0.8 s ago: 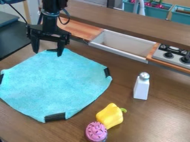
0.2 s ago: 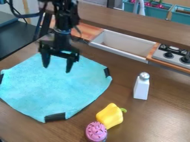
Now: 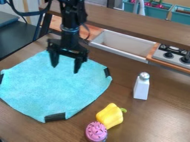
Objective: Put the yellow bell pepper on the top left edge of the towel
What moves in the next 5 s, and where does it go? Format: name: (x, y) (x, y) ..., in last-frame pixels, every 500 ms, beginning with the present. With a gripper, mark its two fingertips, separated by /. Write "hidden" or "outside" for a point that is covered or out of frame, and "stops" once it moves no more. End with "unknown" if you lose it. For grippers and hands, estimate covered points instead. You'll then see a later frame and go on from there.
yellow bell pepper: (110, 116) (110, 116) (110, 116) (110, 116) (108, 115) (107, 114) (95, 96) (81, 75) (67, 53) (56, 44) (51, 44)
black robot gripper: (54, 67)/(75, 73) (80, 81)/(100, 88) (94, 101)/(112, 114) (95, 108)/(112, 124) (96, 107)/(114, 122) (97, 107)/(114, 120) (85, 92)/(102, 100) (71, 72)/(88, 76) (56, 52)/(74, 53) (46, 44)/(64, 42) (41, 44)/(58, 43)

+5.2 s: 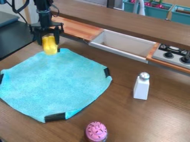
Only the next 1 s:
yellow bell pepper: (50, 45) (50, 52) (51, 56)
black robot gripper: (40, 45)/(57, 44) (41, 51)/(57, 51) (41, 56)/(58, 55)

